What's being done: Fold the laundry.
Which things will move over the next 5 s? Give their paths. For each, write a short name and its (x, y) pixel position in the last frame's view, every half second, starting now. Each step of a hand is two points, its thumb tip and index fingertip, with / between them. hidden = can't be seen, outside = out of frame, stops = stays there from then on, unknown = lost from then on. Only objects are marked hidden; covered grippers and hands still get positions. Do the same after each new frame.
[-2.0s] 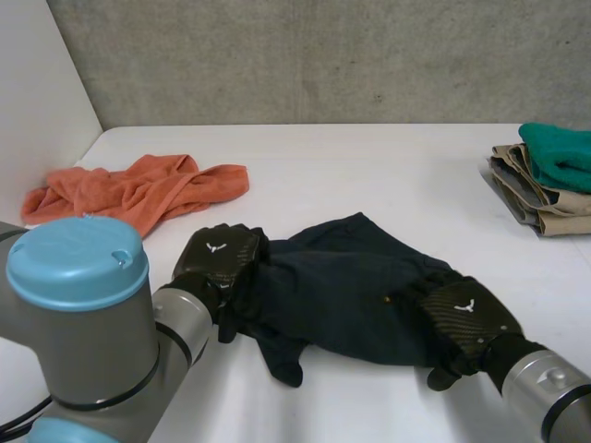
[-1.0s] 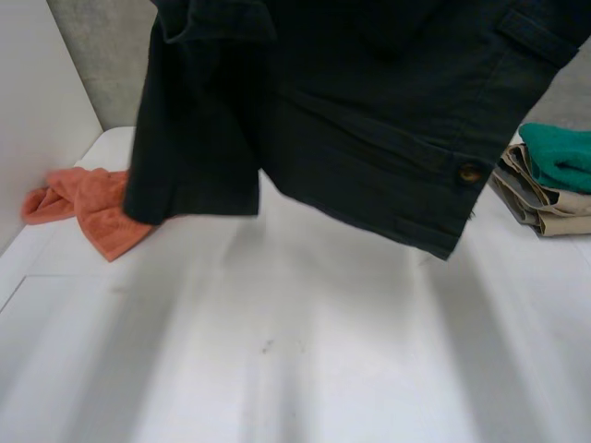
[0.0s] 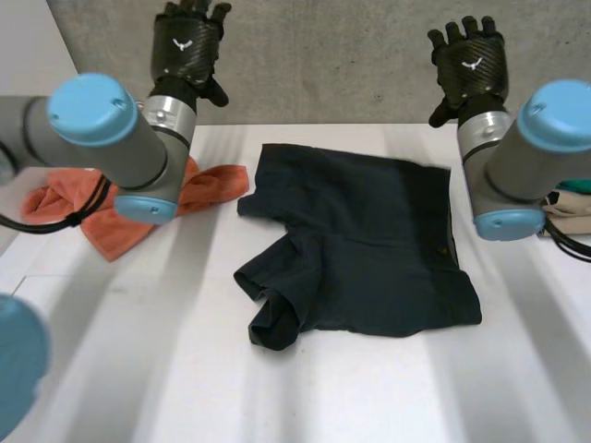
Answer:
dark navy shorts: (358, 245) (358, 245) (356, 246) (353, 247) (353, 247) (354, 245) (356, 242) (365, 281) (365, 277) (360, 242) (362, 247)
left robot hand: (223, 102)/(226, 6) (310, 316)/(340, 231) (277, 318)/(303, 242) (244, 321)/(266, 254) (242, 337)/(263, 291) (247, 305)/(265, 267) (251, 258)/(266, 226) (194, 374)/(227, 318) (249, 221)/(269, 189) (259, 180)/(273, 113) (251, 218)/(275, 140)
right robot hand: (434, 123)/(433, 34) (474, 306)/(434, 236) (467, 309)/(433, 250) (460, 311)/(432, 264) (461, 310)/(435, 264) (463, 313)/(439, 268) (464, 316)/(443, 275) (526, 314)/(489, 263) (480, 231)/(455, 197) (447, 189)/(428, 126) (470, 305)/(443, 242)

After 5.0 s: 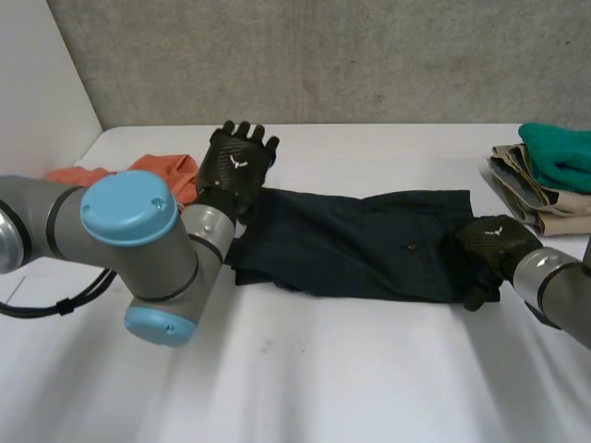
dark navy shorts: (362, 247) (427, 257) (373, 264) (354, 268) (353, 268) (349, 268) (346, 254) (415, 152) (528, 45) (538, 89) (548, 133)
left robot hand: (251, 218)/(275, 140) (249, 223)/(277, 136) (262, 186)/(286, 86) (296, 246)/(313, 162) (335, 269)/(366, 191) (367, 224)/(428, 132) (365, 232)/(429, 138) (363, 206)/(433, 107) (344, 164)/(402, 54) (310, 134)/(335, 29) (275, 104)/(267, 5)
right robot hand: (470, 305)/(443, 242) (552, 249)/(531, 214) (416, 241)/(375, 177) (392, 273)/(353, 204) (405, 314)/(373, 242) (392, 342)/(360, 257) (389, 295)/(366, 234) (383, 263)/(368, 208) outside outside outside

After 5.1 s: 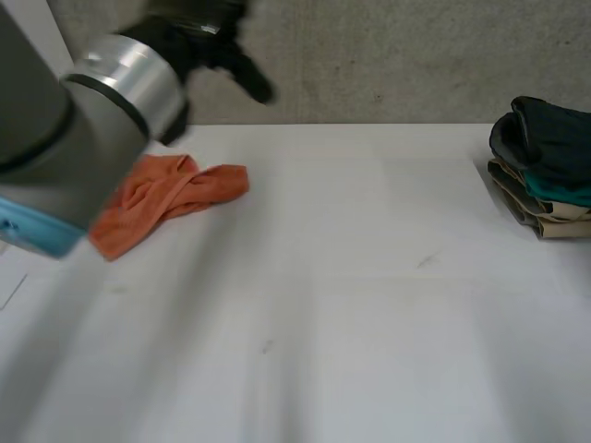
orange towel: (132, 197) (138, 186) (145, 174) (210, 208) (259, 234) (259, 234) (259, 234) (282, 237) (320, 242) (328, 244) (326, 242)
left robot hand: (268, 98)/(254, 0) (219, 119)/(218, 52) (170, 140)/(182, 105) (290, 188)/(308, 134) (288, 223)/(307, 157) (156, 239)/(168, 186) (157, 244)/(158, 203) (171, 255)/(173, 211) (208, 282)/(221, 224) (228, 284)/(227, 227) (193, 262)/(188, 221)
right robot hand: outside outside (452, 269)/(413, 190) (477, 250)/(451, 165) (468, 264)/(441, 173) (396, 319)/(349, 233) (365, 324)/(322, 255) (388, 293)/(355, 243) (426, 250)/(404, 219) (428, 262)/(410, 236) (441, 255)/(421, 229)

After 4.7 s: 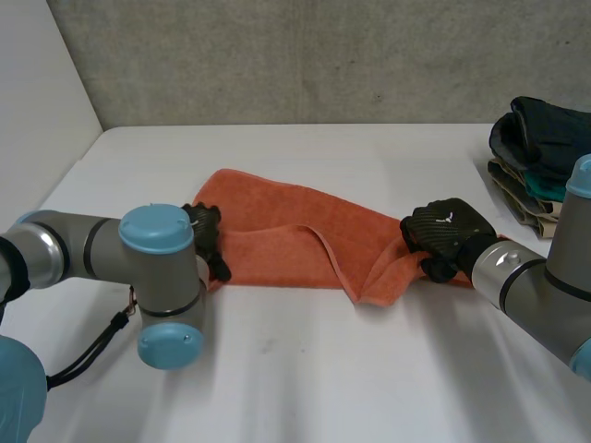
orange towel: (328, 245) (324, 241) (323, 253) (331, 92) (331, 96) (330, 153) (328, 210) (320, 233) (321, 121) (322, 110) (320, 232)
left robot hand: (226, 278)/(218, 221) (170, 251)/(169, 220) (137, 257)/(146, 225) (111, 73)/(122, 49) (121, 78)/(131, 55) (140, 143)/(148, 117) (159, 208)/(166, 179) (130, 225)/(140, 196) (96, 96)/(107, 83) (87, 90)/(104, 75) (96, 238)/(123, 199)
right robot hand: (426, 268)/(408, 242) (451, 247)/(430, 221) (475, 263)/(450, 243) (510, 72)/(497, 50) (503, 90)/(490, 64) (485, 173)/(467, 144) (467, 257)/(444, 224) (514, 214)/(490, 184) outside outside (526, 269)/(494, 240)

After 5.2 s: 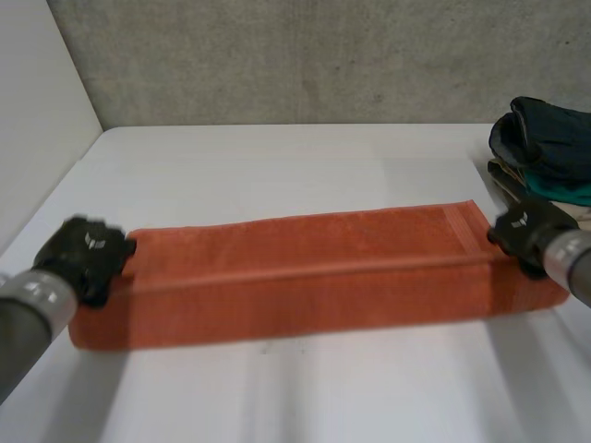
orange towel: (319, 281) (314, 242) (316, 251) (321, 251) (406, 260) (351, 245) (314, 263) (321, 270) (315, 274) (311, 277) (305, 277)
left robot hand: (100, 297)/(130, 249) (157, 214)/(168, 172) (158, 242)/(171, 160) (162, 256)/(175, 173) (151, 263)/(166, 175) (134, 250)/(141, 157) (151, 239)/(163, 146) (187, 235)/(203, 141) (231, 208)/(246, 108) (269, 276)/(273, 186) (299, 272)/(325, 186)
right robot hand: (526, 269)/(494, 240) (456, 203)/(437, 168) (489, 260)/(456, 192) (517, 258)/(489, 238) outside (356, 203)/(314, 162) (313, 281)/(261, 212) (355, 257)/(316, 197) (352, 259)/(319, 184) (354, 292)/(321, 216) (356, 325)/(313, 251)

